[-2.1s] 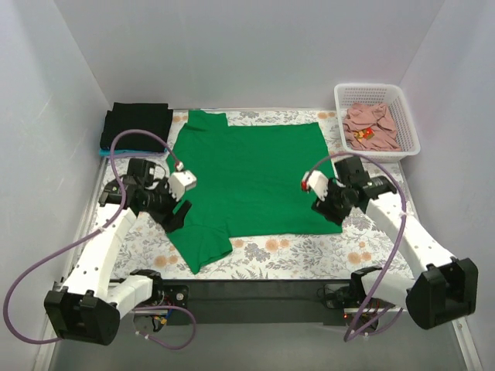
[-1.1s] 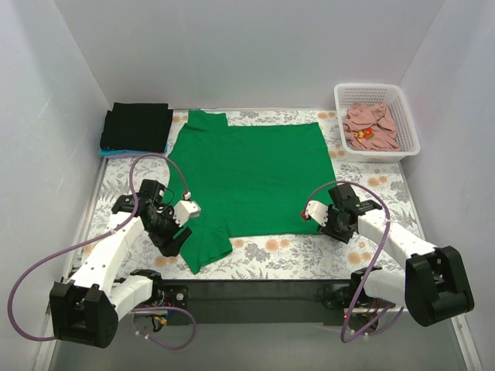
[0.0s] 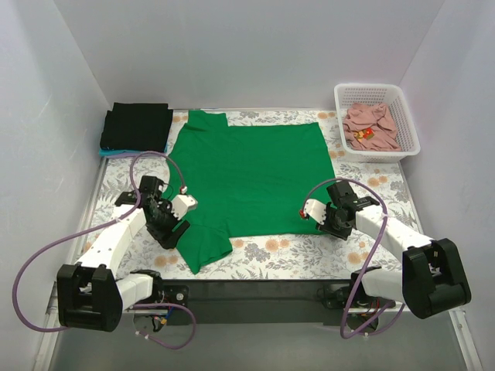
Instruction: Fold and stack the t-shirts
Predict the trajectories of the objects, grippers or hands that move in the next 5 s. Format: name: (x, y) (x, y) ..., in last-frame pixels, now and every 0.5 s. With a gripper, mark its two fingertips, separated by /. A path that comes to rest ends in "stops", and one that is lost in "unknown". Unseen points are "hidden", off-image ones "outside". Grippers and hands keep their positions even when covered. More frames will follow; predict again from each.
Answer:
green t-shirt: (245, 184) (245, 184) (245, 184) (245, 184) (246, 184) (246, 182) (246, 174) (247, 168) stops
robot's left gripper: (164, 234)/(175, 246) (169, 231)/(174, 238) (173, 237)/(177, 242) (173, 237)/(174, 238) (173, 236)/(174, 237) (172, 227)/(173, 229) (168, 204)/(169, 205) (171, 187)/(172, 188) (173, 181)/(174, 181) stops
robot's right gripper: (337, 235)/(339, 229) (338, 231)/(338, 231) (338, 231)/(338, 231) (338, 230)/(338, 230) (342, 230)/(342, 230) (342, 225)/(342, 225) (342, 208)/(342, 208) (339, 186)/(339, 186) (338, 185)/(338, 185) (336, 185)/(336, 185) (335, 184)/(337, 180)

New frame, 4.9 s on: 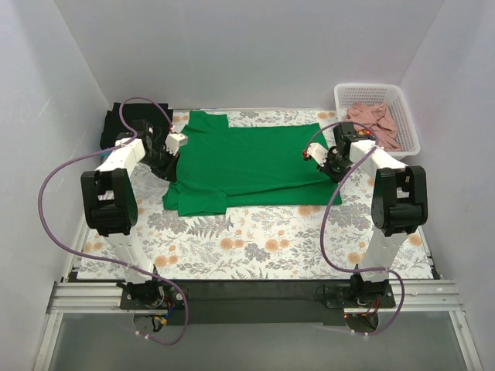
green t-shirt: (247, 165) (247, 165) (247, 166) (247, 166) (249, 173) (250, 179) (251, 183) stops
robot's left gripper: (175, 180)/(177, 181) (164, 183)/(173, 186) (166, 194)/(177, 196) (173, 210)/(174, 210) (167, 225)/(175, 227) (174, 234)/(181, 240) (182, 240)/(188, 249) (185, 237)/(189, 243) (189, 236)/(189, 237) (185, 237)/(191, 244) (184, 237)/(190, 244)
robot's right gripper: (335, 182)/(335, 182) (336, 184)/(342, 174) (333, 201)/(341, 193) (337, 201)/(337, 201) (344, 222)/(351, 214) (299, 204)/(305, 194) (245, 235)/(251, 227) (229, 241)/(235, 236) (230, 240)/(230, 240) (226, 237)/(232, 233) (226, 235)/(233, 232)

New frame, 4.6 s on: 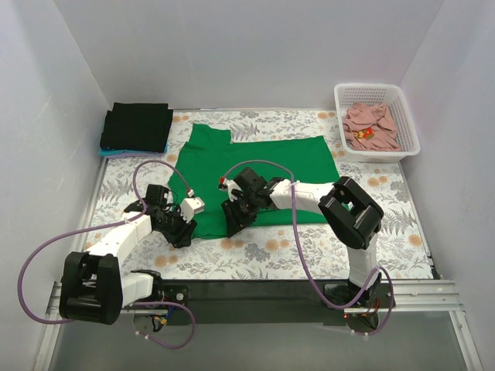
green t-shirt: (251, 183) (251, 183) (251, 183) (251, 183) (251, 182) (252, 183) (252, 183) (252, 183) (252, 183) (253, 184) (256, 196)
robot's left gripper: (185, 237)/(191, 244) (184, 235)/(191, 244) (187, 231)/(192, 238) (188, 238)/(189, 239) (190, 217)/(192, 218) (188, 194)/(189, 194) (189, 182)/(190, 183) (182, 173)/(192, 178) (180, 194)/(192, 198) (175, 210)/(187, 215) (169, 223)/(181, 229)
robot's right gripper: (227, 236)/(234, 232) (228, 237)/(231, 235) (228, 238)/(228, 238) (229, 234)/(229, 234) (227, 212)/(227, 212) (226, 198)/(226, 198) (228, 190)/(228, 190) (241, 176)/(250, 174) (316, 204)/(323, 199) (331, 212)/(336, 207) (336, 227)/(340, 222)

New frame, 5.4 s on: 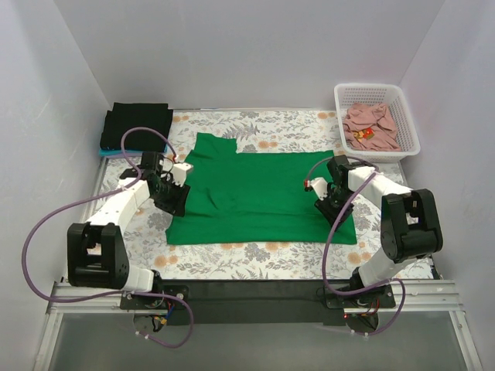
robot's left gripper: (176, 211)/(184, 215) (180, 228)/(184, 229) (171, 227)/(174, 229) (172, 154)/(184, 157) (181, 149)/(192, 151) (182, 149)/(194, 150) (182, 149)/(194, 149) (185, 147)/(196, 147) (194, 152)/(197, 152) (192, 145)/(194, 145) (190, 142)/(192, 142)
robot's right gripper: (334, 230)/(338, 225) (332, 229)/(336, 225) (324, 231)/(328, 227) (319, 143)/(328, 137) (321, 148)/(329, 145) (321, 151)/(328, 148) (323, 153)/(323, 153) (321, 154)/(321, 154) (319, 154)/(319, 154) (320, 149)/(320, 149) (320, 147)/(320, 147)

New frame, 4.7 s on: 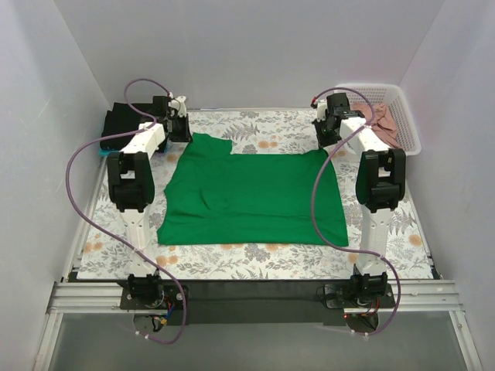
green t-shirt: (250, 197) (250, 197) (251, 200) (252, 205) (253, 211) stops
robot's left gripper: (192, 140)/(193, 140) (187, 141)/(188, 141) (182, 146)/(184, 146) (175, 162)/(176, 163) (178, 193)/(180, 193) (174, 180)/(185, 182) (176, 177)/(187, 177) (176, 179)/(187, 178) (171, 180)/(182, 178) (173, 180)/(183, 177) (174, 183)/(183, 180)
robot's right gripper: (320, 147)/(320, 147) (322, 148)/(322, 148) (328, 152)/(328, 152) (332, 168)/(332, 168) (330, 183)/(330, 183) (326, 177)/(336, 171) (322, 185)/(326, 182) (283, 171)/(288, 166) (226, 168)/(231, 165) (211, 177)/(216, 173) (210, 180)/(217, 176)

